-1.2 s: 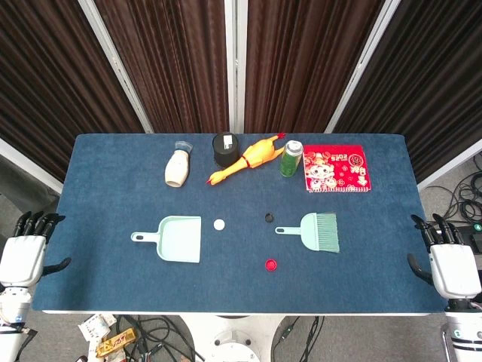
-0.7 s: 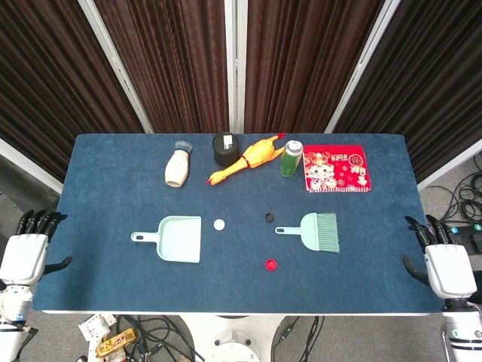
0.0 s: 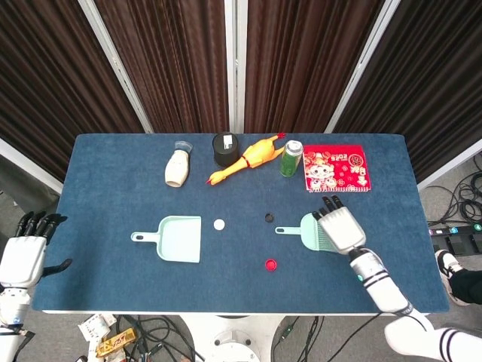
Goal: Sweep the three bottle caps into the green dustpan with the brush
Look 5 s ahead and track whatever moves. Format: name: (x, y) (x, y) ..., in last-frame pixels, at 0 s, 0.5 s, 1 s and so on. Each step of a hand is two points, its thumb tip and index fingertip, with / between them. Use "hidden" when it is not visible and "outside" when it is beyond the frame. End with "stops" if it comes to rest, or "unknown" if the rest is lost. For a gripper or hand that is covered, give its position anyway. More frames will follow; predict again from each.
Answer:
green dustpan: (173, 238) (173, 238) (173, 238) (173, 238) (173, 238) (173, 238) (173, 238) (173, 238) (174, 238) (178, 238) (188, 237)
green hand brush: (313, 232) (313, 232) (313, 232) (313, 232) (319, 220) (327, 203) (331, 204) (333, 206) (330, 210) (317, 216) (290, 224)
left robot hand: (72, 260)/(67, 218) (73, 261)/(69, 219) (74, 261)/(69, 219) (75, 259)/(72, 218) (99, 247)/(103, 208) (131, 248)/(139, 215) (144, 251)/(150, 222) (145, 247)/(152, 224) (145, 246)/(153, 224) (149, 245)/(157, 223) (159, 243)/(168, 222)
right robot hand: (322, 234)/(313, 213) (291, 235)/(283, 217) (286, 234)/(279, 218) (288, 234)/(280, 219) (299, 220)/(292, 203) (315, 203)/(308, 184) (318, 204)/(312, 186) (319, 206)/(313, 187) (318, 210)/(311, 191) (304, 217)/(295, 199) (278, 226)/(268, 209)

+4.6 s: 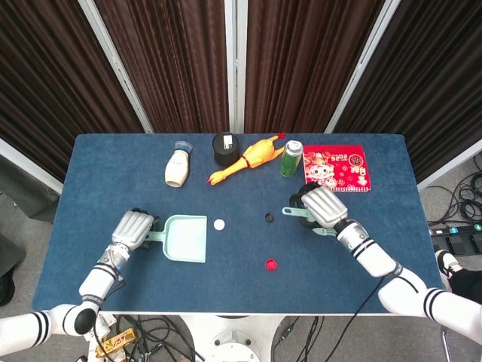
green dustpan: (179, 238) (190, 237) (201, 237) (212, 244) (215, 245) (215, 244) (217, 243) (217, 243) (217, 241) (222, 241) (226, 242)
green hand brush: (313, 217) (284, 226) (258, 234) (251, 244) (267, 252) (252, 251) (231, 246) (221, 244) (247, 237) (233, 244) (229, 240)
white bottle cap: (219, 225) (225, 225) (230, 225) hidden hidden hidden hidden hidden (225, 238) hidden hidden
red bottle cap: (270, 265) (270, 265) (270, 265) (270, 265) hidden (258, 266) (242, 262) (228, 258) (228, 257) hidden (235, 259)
left robot hand: (150, 245)/(158, 223) (161, 243)/(170, 221) (173, 242)/(182, 220) (184, 247)/(194, 224) (187, 248)/(198, 225) (188, 247)/(199, 225) (190, 246)/(201, 223) (190, 245)/(201, 223) (189, 244)/(200, 221) (194, 244)/(206, 220) (198, 246)/(210, 221)
right robot hand: (301, 219)/(291, 201) (272, 228)/(262, 211) (245, 238)/(235, 222) (235, 247)/(226, 232) (253, 254)/(246, 237) (238, 250)/(233, 235) (218, 245)/(213, 230) (208, 244)/(202, 228) (232, 237)/(225, 223) (218, 245)/(212, 230) (216, 243)/(210, 227)

